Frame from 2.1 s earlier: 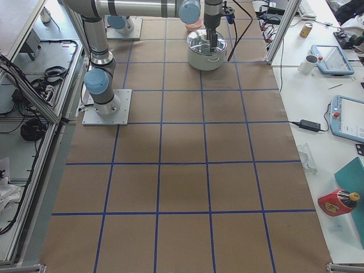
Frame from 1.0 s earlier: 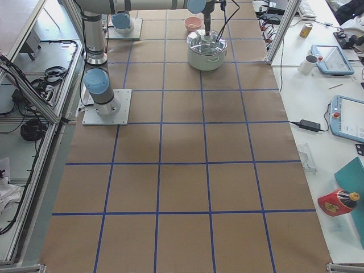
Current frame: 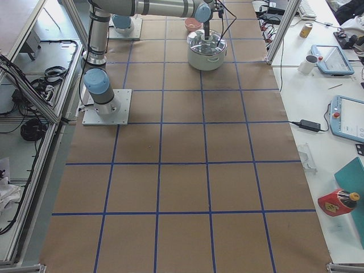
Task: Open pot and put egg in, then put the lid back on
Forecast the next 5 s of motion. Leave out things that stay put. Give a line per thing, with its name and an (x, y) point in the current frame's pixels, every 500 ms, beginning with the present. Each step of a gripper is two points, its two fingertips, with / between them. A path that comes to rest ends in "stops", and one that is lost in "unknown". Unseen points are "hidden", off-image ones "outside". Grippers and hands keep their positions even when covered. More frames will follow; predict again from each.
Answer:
glass pot lid: (207, 42) (207, 40) (206, 38) (209, 38) (211, 43) (213, 49) (214, 54) stops
robot's left gripper: (195, 4)/(198, 11) (197, 11)/(199, 18) (194, 17)/(196, 23) (193, 19)/(195, 24) (192, 21)/(194, 26) (191, 23)/(193, 28) (192, 24)/(194, 28) (193, 24)/(194, 27) (196, 16)/(198, 20) (199, 7)/(201, 10) (206, 10)/(208, 14)
robot's right gripper: (206, 30)/(207, 40) (206, 32)/(207, 39) (206, 31)/(207, 36) (208, 27)/(209, 32) (213, 34)/(214, 40) (214, 41)/(215, 48) stops

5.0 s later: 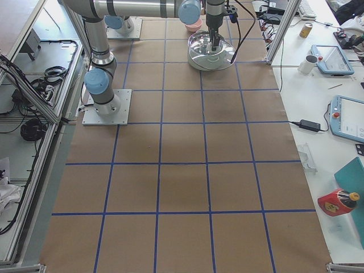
glass pot lid: (213, 53) (212, 53) (212, 53) (212, 54) (212, 54) (212, 54) (212, 54) (211, 50) (210, 44) (209, 42) (208, 40)
robot's left gripper: (206, 11)/(208, 14) (212, 22)/(214, 25) (211, 34)/(214, 37) (211, 42)/(214, 45) (209, 47)/(212, 50) (209, 47)/(211, 51) (208, 44)/(212, 50) (209, 31)/(212, 38) (203, 3)/(205, 11) outside outside
robot's right gripper: (212, 44)/(214, 50) (212, 44)/(214, 51) (212, 44)/(214, 51) (211, 45)/(213, 51) (212, 44)/(213, 50) (212, 44)/(214, 50) (212, 45)/(213, 51) (211, 44)/(213, 50) (210, 38)/(211, 44) (206, 29)/(208, 34) (206, 29)/(207, 34)

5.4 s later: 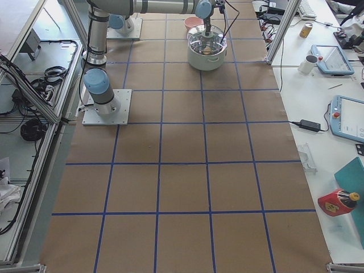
robot's right gripper: (206, 30)/(207, 35) (206, 32)/(207, 37) (206, 33)/(208, 38) (207, 34)/(208, 39) (207, 34)/(208, 39) (208, 34)/(209, 39) (208, 34)/(209, 39) (204, 25)/(206, 34) (204, 25)/(205, 35) (210, 34)/(211, 45) (210, 37)/(210, 49)

